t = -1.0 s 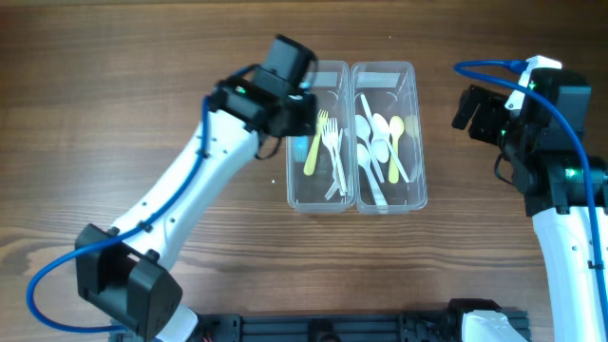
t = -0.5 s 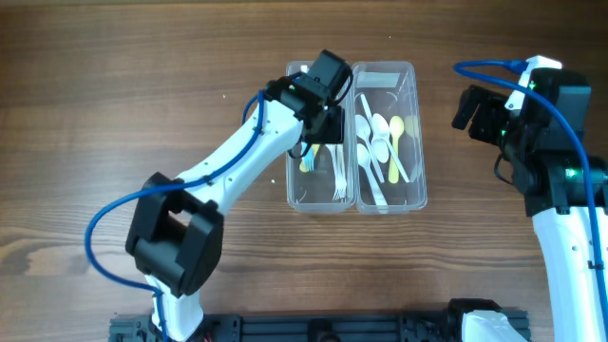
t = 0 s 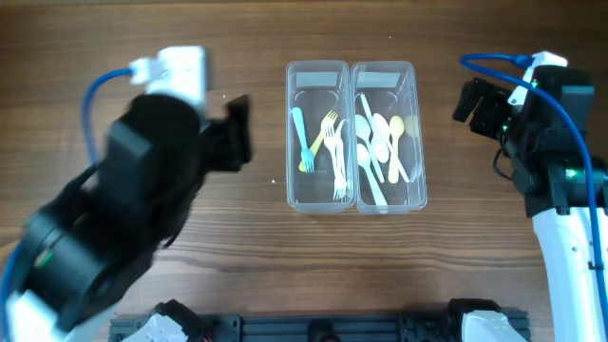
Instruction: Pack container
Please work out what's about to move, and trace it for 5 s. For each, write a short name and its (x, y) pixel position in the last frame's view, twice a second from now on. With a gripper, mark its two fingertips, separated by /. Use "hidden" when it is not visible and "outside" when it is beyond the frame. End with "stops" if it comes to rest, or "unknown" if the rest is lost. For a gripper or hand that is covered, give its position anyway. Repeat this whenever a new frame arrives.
robot's left gripper: (186, 103)/(237, 103) (94, 176)/(155, 169) (78, 179)/(156, 166) (78, 179)/(156, 166) (77, 179)/(155, 166) (77, 179)/(155, 166) (77, 179)/(155, 166) (74, 182)/(151, 168) (107, 182)/(159, 159) (152, 197)/(191, 181) (148, 199)/(186, 182)
robot's right gripper: (465, 87)/(517, 105) (514, 169)/(585, 175) (498, 182)/(564, 189) (500, 182)/(570, 187) (432, 197)/(487, 183) (409, 208)/(456, 192) stops

